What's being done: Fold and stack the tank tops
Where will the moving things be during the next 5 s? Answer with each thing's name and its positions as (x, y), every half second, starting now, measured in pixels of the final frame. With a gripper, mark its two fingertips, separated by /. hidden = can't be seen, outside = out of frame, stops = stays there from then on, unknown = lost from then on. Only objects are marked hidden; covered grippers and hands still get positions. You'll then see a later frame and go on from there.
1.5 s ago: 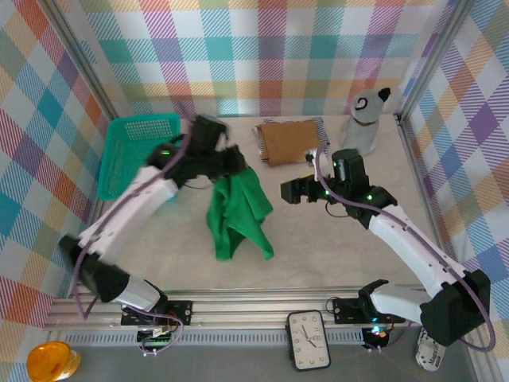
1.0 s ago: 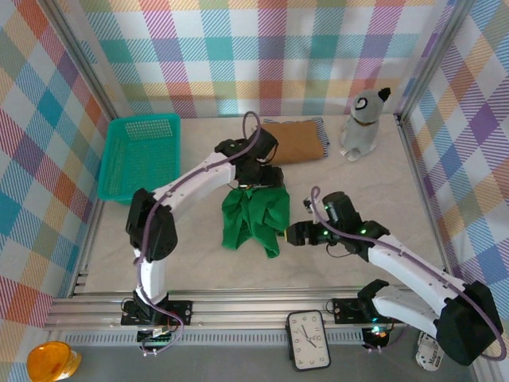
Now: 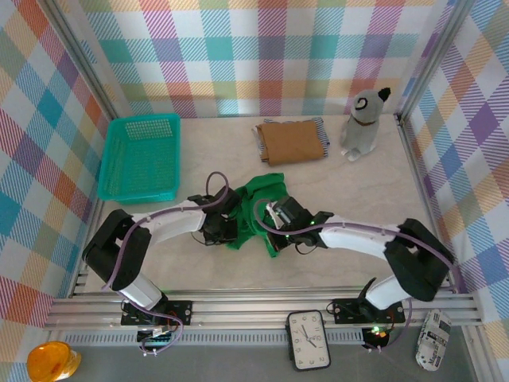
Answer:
green tank top: (256, 211) (249, 207) (243, 203) (236, 199) (259, 207) (269, 209) (268, 208) (268, 207) (262, 204) (253, 199) (251, 199)
robot's left gripper: (228, 240)/(229, 240) (189, 152)/(189, 152) (167, 144)/(167, 144) (183, 136)/(183, 136) (240, 157)/(241, 157) (245, 169)/(259, 170) (279, 243)/(295, 246) (285, 256)/(297, 259) (269, 256)/(270, 256) (260, 243)/(260, 243) (254, 242)/(254, 242)
robot's right gripper: (270, 237)/(271, 237) (318, 152)/(319, 152) (343, 135)/(344, 135) (311, 190)/(311, 190) (323, 211)/(325, 212) (328, 201)/(333, 202) (326, 214)/(341, 216) (322, 223)/(336, 226) (316, 232)/(330, 234) (302, 232)/(318, 233) (306, 242)/(320, 243)

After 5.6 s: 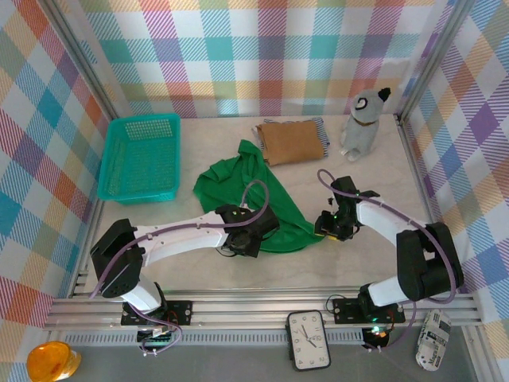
green tank top: (251, 202) (251, 202) (252, 198) (253, 197) (253, 197) (254, 197) (254, 197) (256, 193) (261, 175) (264, 158) (270, 165)
robot's left gripper: (243, 246)/(244, 246) (243, 247)/(243, 248) (247, 218)/(248, 219) (250, 189)/(261, 195) (229, 190)/(243, 195) (252, 210)/(258, 212) (256, 201)/(265, 204) (255, 204)/(255, 204) (242, 173)/(242, 173) (170, 137)/(170, 137) (155, 108)/(155, 108)
robot's right gripper: (318, 233)/(329, 236) (317, 235)/(326, 236) (316, 228)/(316, 228) (315, 231)/(315, 231) (317, 228)/(318, 228) (321, 224)/(322, 224) (322, 223)/(322, 224) (322, 222)/(323, 222) (333, 184)/(333, 185) (371, 93)/(372, 93) (331, 73)/(332, 73)

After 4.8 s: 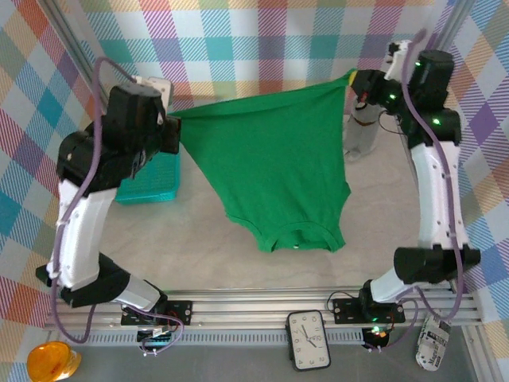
green tank top: (278, 163) (257, 168) (248, 183) (274, 211) (291, 218) (301, 223) (304, 225) (297, 225) (273, 224) (267, 224) (267, 223)
robot's left gripper: (165, 120)/(165, 120) (137, 101)/(138, 101) (204, 222)/(204, 222) (283, 272)/(283, 272) (334, 289)/(334, 289) (341, 280)/(353, 294) (260, 208)/(276, 216) (221, 223)/(237, 226) (179, 225)/(198, 226) (207, 246)/(225, 243) (225, 259)/(238, 254)
robot's right gripper: (353, 77)/(354, 77) (327, 65)/(328, 65) (335, 161)/(336, 161) (357, 183)/(358, 183) (369, 179)/(370, 180) (365, 169)/(376, 172) (323, 187)/(334, 194) (291, 204)/(304, 209) (271, 199)/(284, 199) (299, 248)/(308, 234) (319, 284)/(318, 272)

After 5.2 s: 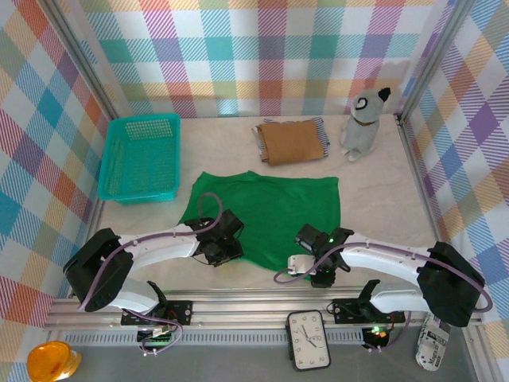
robot's left gripper: (227, 259)/(238, 255) (228, 258)/(231, 257) (229, 254)/(230, 254) (235, 240)/(235, 240) (237, 237)/(237, 237) (236, 229)/(242, 229) (213, 223)/(226, 222) (180, 251)/(193, 247) (184, 238)/(193, 236) (191, 220)/(194, 219) (190, 218)/(191, 218)
robot's right gripper: (317, 282)/(316, 271) (320, 276)/(320, 273) (323, 274)/(323, 274) (324, 262)/(324, 261) (324, 250)/(324, 249) (328, 242)/(330, 233) (331, 235)/(335, 227) (331, 233)/(336, 223) stops

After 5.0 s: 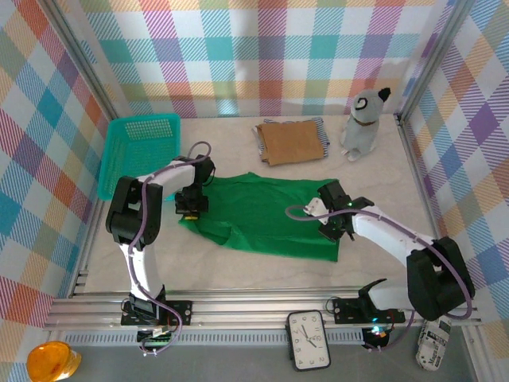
robot's left gripper: (191, 218)/(191, 218) (190, 198)/(200, 198) (227, 178)/(238, 178) (241, 173)/(251, 172) (252, 173)/(256, 172) (256, 172)/(256, 172) (255, 167)/(256, 167) (247, 169)/(254, 169) (246, 175)/(254, 175) (252, 174)/(252, 174) (251, 166)/(251, 166)
robot's right gripper: (328, 231)/(335, 221) (324, 203)/(340, 196) (326, 184)/(340, 182) (325, 186)/(337, 186) (328, 183)/(335, 183) (330, 181)/(340, 181) (330, 180)/(333, 180) (331, 180)/(331, 180) (331, 179)/(331, 179) (331, 179)/(331, 179) (335, 171)/(336, 171)

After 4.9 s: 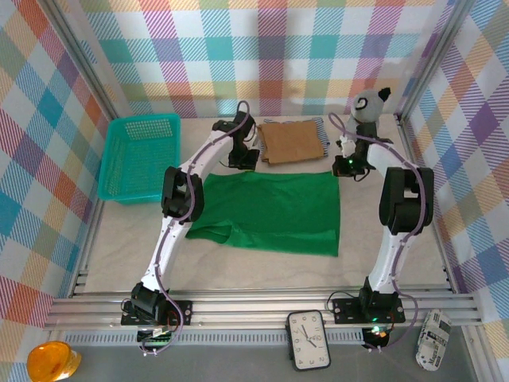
robot's left gripper: (251, 169)/(251, 169) (249, 163)/(249, 163) (250, 182)/(251, 182) (245, 194)/(248, 194) (234, 186)/(243, 188) (214, 163)/(223, 164) (205, 167)/(211, 168) (204, 178)/(204, 178) (202, 195)/(202, 195) (196, 190)/(196, 190) (200, 180)/(213, 182)
robot's right gripper: (335, 173)/(335, 173) (334, 176)/(334, 176) (334, 194)/(334, 194) (335, 207)/(337, 206) (334, 211)/(343, 210) (317, 199)/(326, 196) (322, 207)/(331, 204) (323, 207)/(331, 204) (324, 207)/(333, 204) (323, 207)/(333, 203) (331, 199)/(345, 197)

